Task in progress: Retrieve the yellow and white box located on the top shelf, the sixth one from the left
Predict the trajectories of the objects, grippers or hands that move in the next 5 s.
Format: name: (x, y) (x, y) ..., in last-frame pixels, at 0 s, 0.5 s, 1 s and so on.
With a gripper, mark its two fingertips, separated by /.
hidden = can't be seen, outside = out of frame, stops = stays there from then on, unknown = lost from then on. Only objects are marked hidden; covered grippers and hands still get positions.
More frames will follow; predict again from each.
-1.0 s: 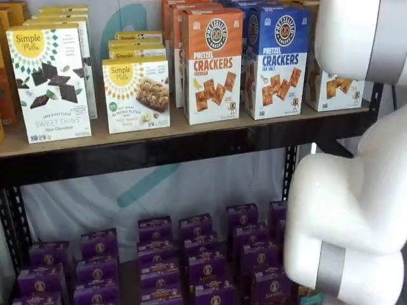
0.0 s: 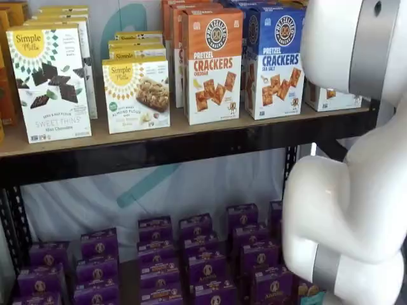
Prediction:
robot gripper: (324, 58)/(379, 56) (326, 55)/(381, 52) (328, 51)/(382, 49) (330, 47)/(383, 44) (331, 43)/(383, 40) (331, 40)/(382, 37) (330, 38)/(381, 35) stops

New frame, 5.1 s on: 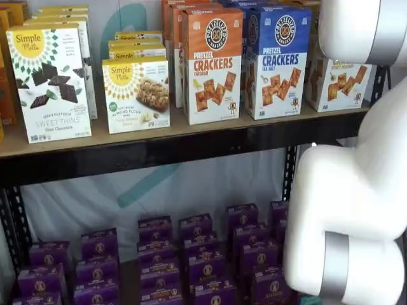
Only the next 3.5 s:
yellow and white pretzel crackers box: (342, 59) (343, 59) (344, 59) (345, 58) (350, 56) (360, 64) (362, 74) (363, 80)
robot gripper: (329, 36)/(378, 34) (330, 36)/(378, 34) (332, 36)/(379, 34) (334, 35)/(382, 34) (339, 34)/(387, 32) (349, 41)/(399, 39) (350, 50)/(402, 49) (351, 55)/(404, 54)

